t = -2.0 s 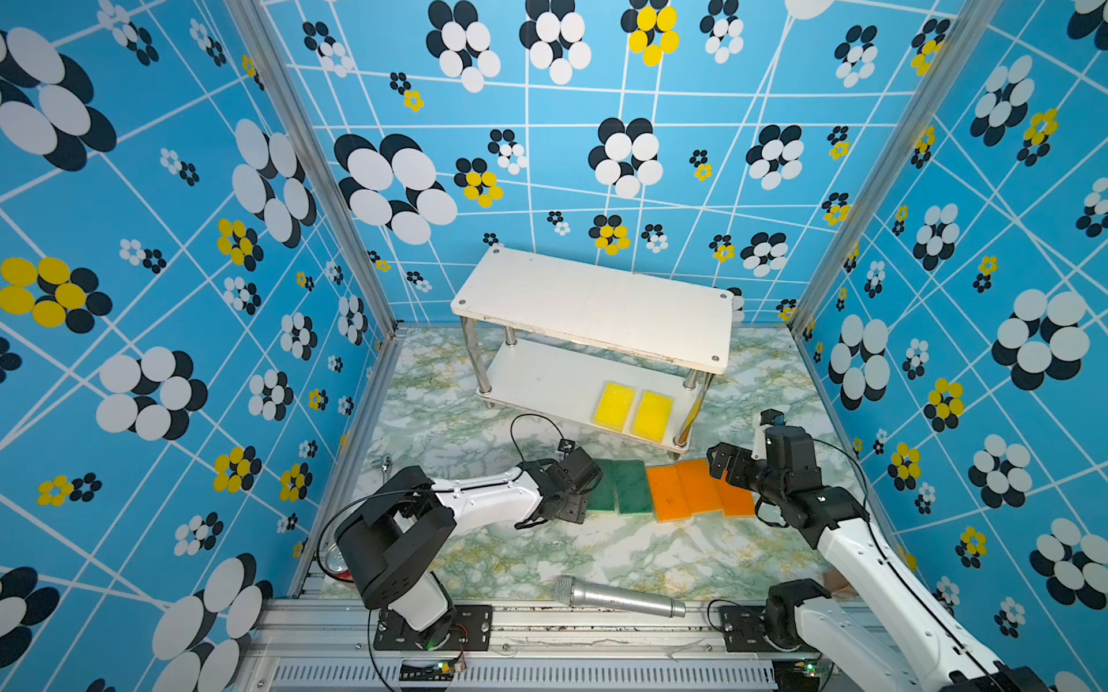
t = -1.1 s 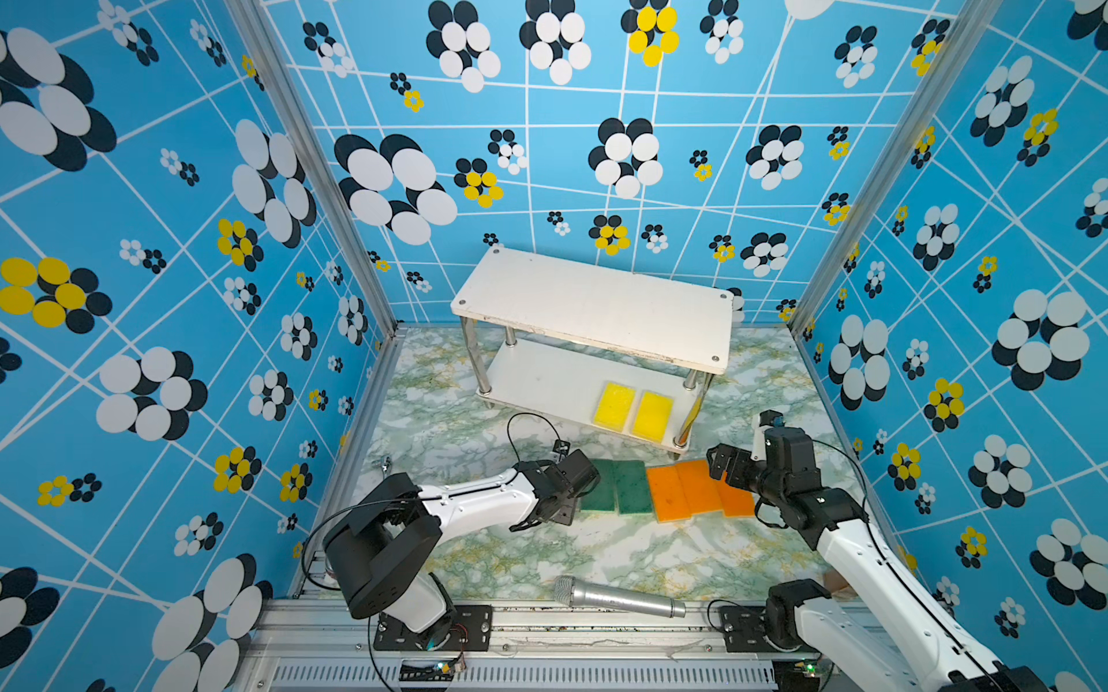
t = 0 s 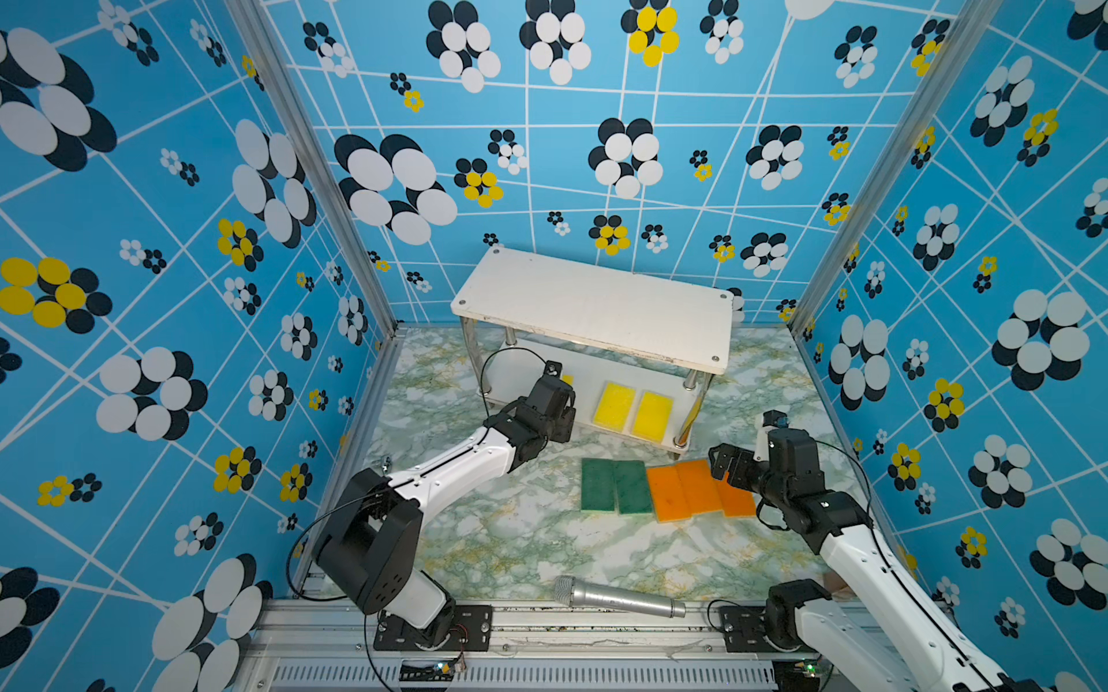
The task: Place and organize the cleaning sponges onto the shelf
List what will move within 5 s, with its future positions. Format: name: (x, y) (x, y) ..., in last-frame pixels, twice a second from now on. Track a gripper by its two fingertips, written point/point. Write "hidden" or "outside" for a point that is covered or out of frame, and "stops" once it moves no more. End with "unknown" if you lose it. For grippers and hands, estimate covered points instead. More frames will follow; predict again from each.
yellow sponge: (561, 394) (575, 388) (580, 385) (582, 385) (582, 389) (579, 395) stops
robot's left gripper: (535, 407)/(565, 414) (550, 399)/(578, 407) (559, 392)/(587, 401) (562, 391)/(590, 400) (562, 392)/(590, 401) (560, 399)/(588, 408) (560, 399)/(589, 408) (559, 399)/(590, 408) (557, 397)/(592, 407) (554, 393)/(594, 405) (538, 413)/(580, 426)

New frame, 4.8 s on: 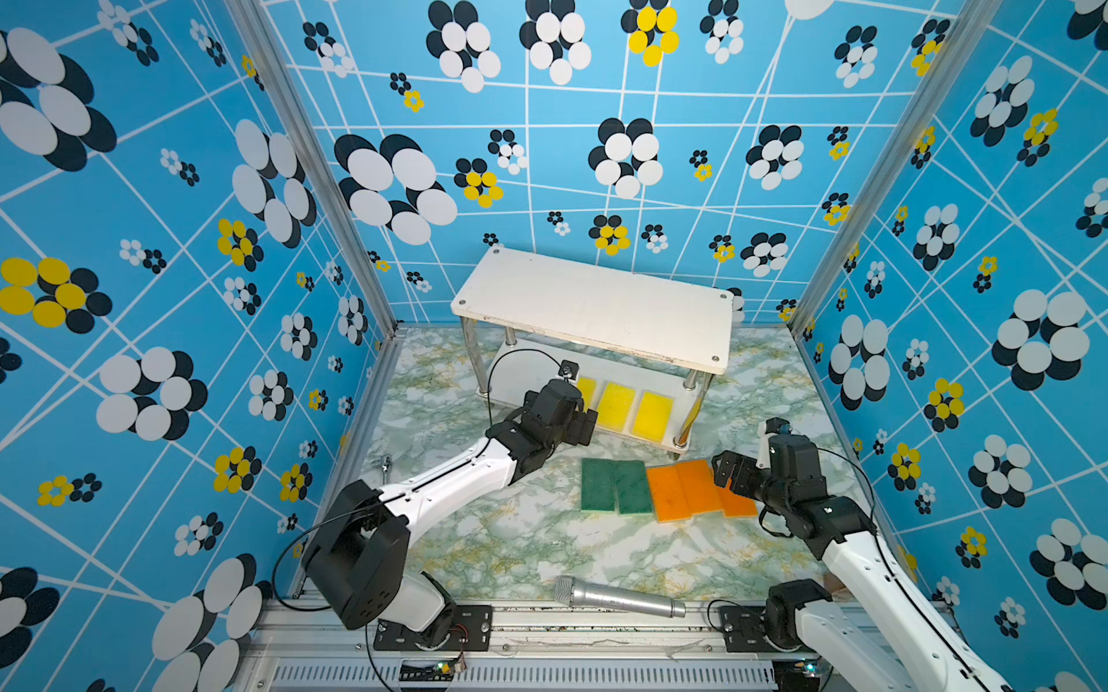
robot's left gripper: (547, 398)/(589, 412) (533, 453)/(574, 467) (530, 465)/(571, 478) (525, 475)/(566, 486) (512, 476)/(554, 484) (507, 475)/(549, 481) (509, 473)/(551, 479) (514, 473)/(555, 479) (515, 473)/(556, 479) (519, 473)/(559, 479) (544, 473)/(579, 490)
robot's right gripper: (714, 460)/(756, 472) (672, 469)/(712, 468) (619, 482)/(658, 462) (605, 498)/(640, 470) (605, 499)/(637, 469) (590, 502)/(618, 469) (591, 495)/(621, 463) (615, 494)/(647, 464) (612, 498)/(641, 467) (591, 496)/(621, 464) (631, 477)/(670, 450)

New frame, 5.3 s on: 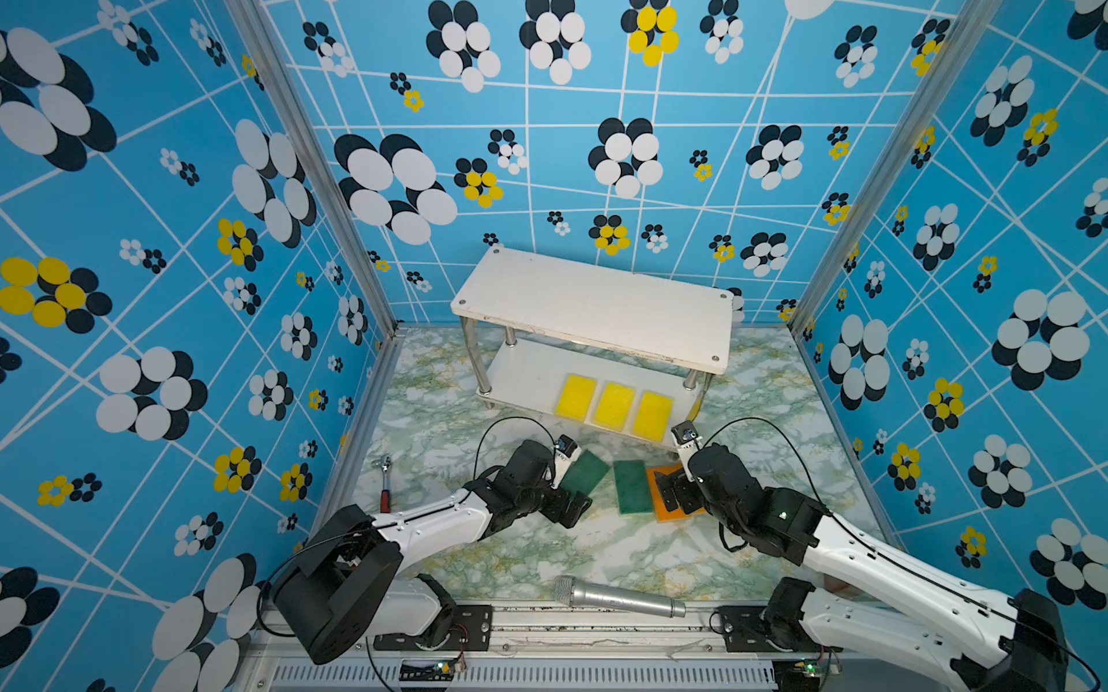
green sponge: (583, 476) (583, 476) (583, 476) (583, 476) (583, 476) (581, 476) (577, 477) (545, 462) (505, 488) stops
robot's left gripper: (558, 480)/(590, 503) (564, 477)/(596, 503) (558, 476)/(591, 501) (562, 474)/(591, 497) (566, 476)/(594, 499) (567, 477)/(591, 495) (557, 481)/(581, 499) (521, 452)/(552, 465) (504, 419)/(536, 427) (496, 432)/(538, 441) (484, 463)/(528, 467)
robot's right gripper: (657, 474)/(699, 452) (660, 477)/(702, 457) (660, 477)/(702, 457) (660, 477)/(702, 457) (660, 477)/(702, 458) (660, 476)/(702, 457) (660, 476)/(702, 457) (659, 474)/(701, 455) (659, 474)/(701, 455) (659, 477)/(701, 457) (629, 480)/(666, 455)

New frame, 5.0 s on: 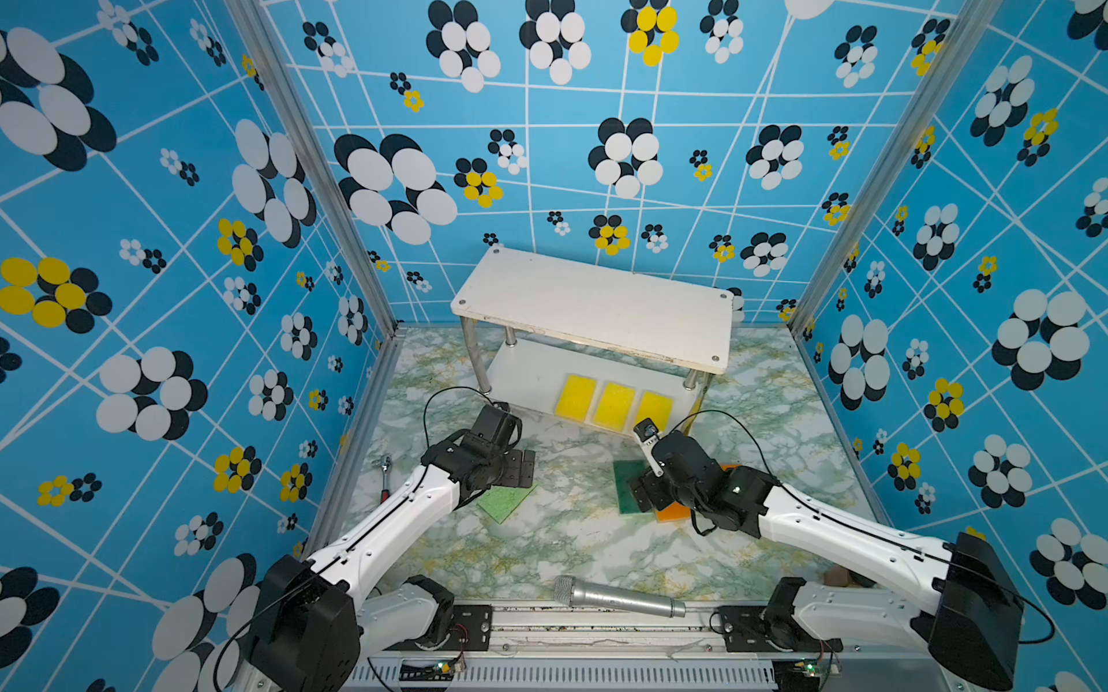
green sponge: (507, 493) (507, 493) (507, 493) (508, 493) (519, 494) (539, 498) (554, 503) stops
robot's left gripper: (484, 463)/(528, 466) (466, 486)/(511, 479) (462, 495)/(505, 479) (457, 498)/(499, 479) (458, 498)/(499, 479) (469, 495)/(508, 477) (509, 488)/(549, 487) (484, 498)/(524, 495) (476, 504)/(521, 500) (481, 508)/(525, 506) (491, 501)/(535, 499)
robot's right gripper: (629, 480)/(666, 455) (572, 491)/(600, 457) (533, 499)/(557, 464) (508, 491)/(534, 460) (525, 496)/(553, 466) (567, 505)/(597, 475) (581, 498)/(612, 468) (587, 504)/(619, 475) (583, 513)/(613, 483) (578, 510)/(608, 481) (572, 507)/(603, 479)

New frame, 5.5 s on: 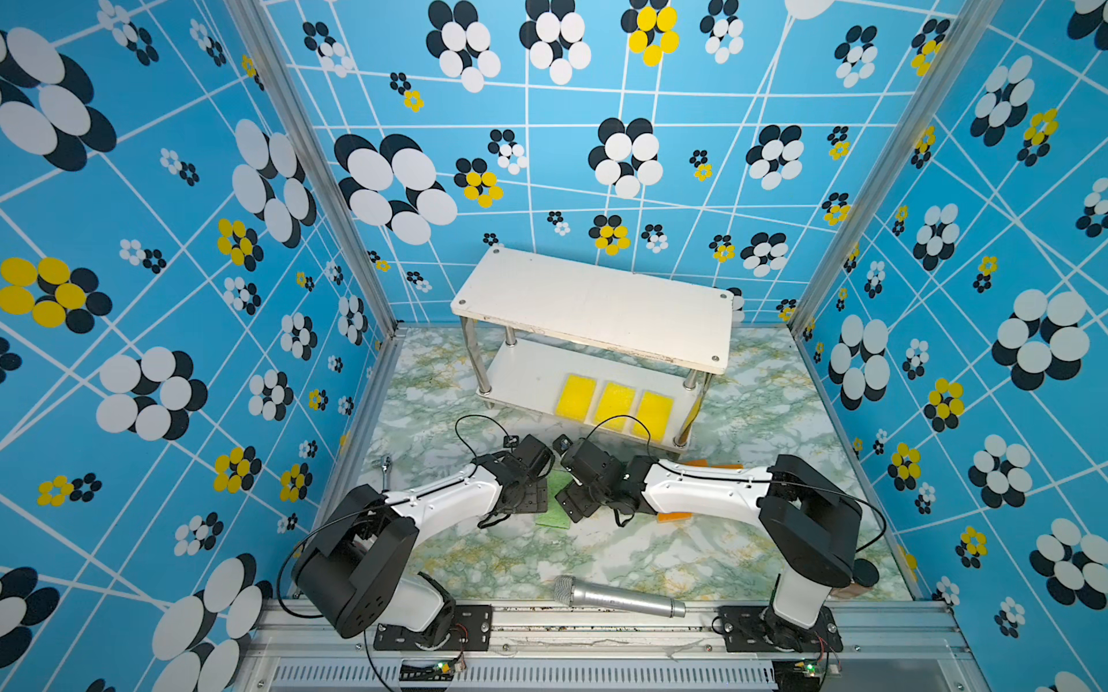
robot's right gripper: (563, 499)/(594, 470) (578, 507)/(609, 477) (574, 521)/(603, 490) (570, 519)/(599, 488) (567, 516)/(594, 483) (562, 511)/(588, 476) (559, 510)/(584, 474) (555, 513)/(580, 477) (538, 494)/(565, 460) (557, 495)/(587, 464) (577, 506)/(607, 476)

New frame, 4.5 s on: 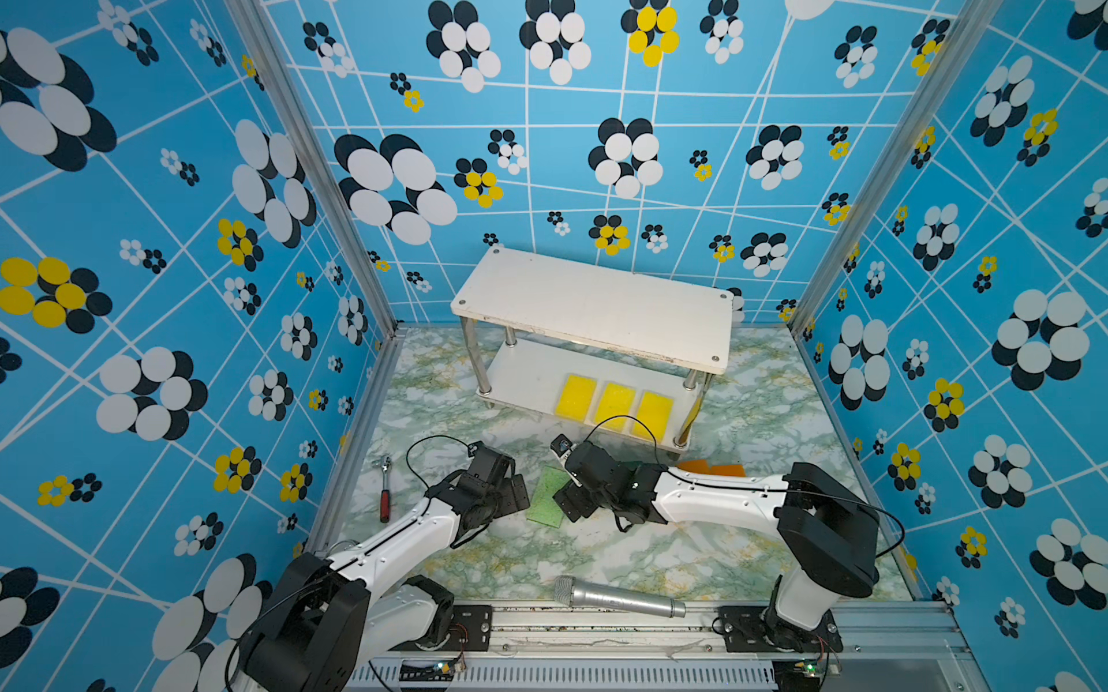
robot's left gripper: (482, 506)/(523, 493) (483, 509)/(524, 495) (488, 506)/(529, 494) (492, 502)/(532, 490) (509, 495)/(541, 478) (515, 492)/(538, 471) (522, 487)/(541, 466) (519, 489)/(538, 468) (522, 487)/(539, 465) stops
robot's right gripper: (557, 495)/(587, 464) (577, 506)/(607, 476) (565, 506)/(595, 477) (559, 504)/(588, 475) (559, 504)/(588, 475) (557, 502)/(587, 473) (556, 499)/(586, 470) (562, 506)/(591, 478) (551, 511)/(579, 483) (547, 507)/(575, 478) (546, 498)/(573, 468)

